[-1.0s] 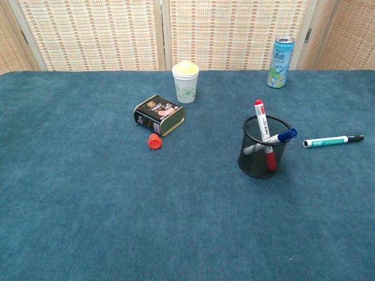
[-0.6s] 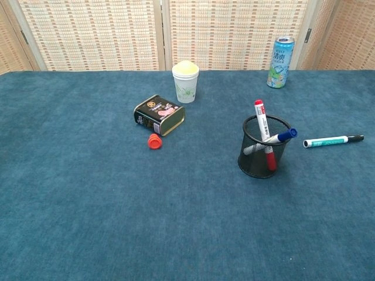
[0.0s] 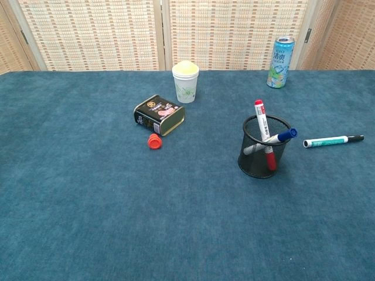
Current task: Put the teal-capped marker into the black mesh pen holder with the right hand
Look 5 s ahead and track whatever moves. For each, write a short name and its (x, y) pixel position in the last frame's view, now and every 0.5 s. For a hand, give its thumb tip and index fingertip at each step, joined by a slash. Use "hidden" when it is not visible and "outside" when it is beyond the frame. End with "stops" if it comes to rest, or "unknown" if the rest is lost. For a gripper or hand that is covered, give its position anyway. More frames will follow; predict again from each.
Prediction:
teal and white marker with black cap: (333, 141) (333, 141) (333, 141) (333, 141) (330, 139) (327, 138) (331, 140) (326, 130) (312, 112) (296, 91) (300, 71)
right robot hand: outside (353, 151)/(342, 122) (333, 156)/(325, 131) (318, 152)/(312, 131) (311, 147)/(307, 135) (309, 146)/(304, 136) (311, 147)/(311, 135) (310, 132)/(314, 119) (307, 113)/(312, 101) (295, 91)/(302, 79) (297, 68)/(306, 56)

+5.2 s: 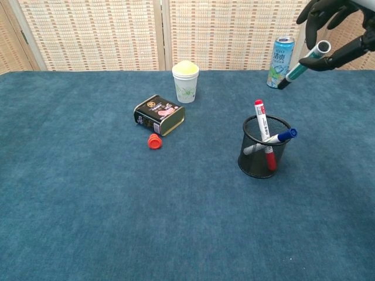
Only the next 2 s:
teal and white marker with black cap: (305, 64) (290, 90) (284, 109) (282, 123) (277, 138)
right robot hand: (300, 61)/(311, 48) (286, 84)/(296, 73) (275, 103)/(285, 92) (280, 113)/(285, 92) (280, 120)/(277, 80)

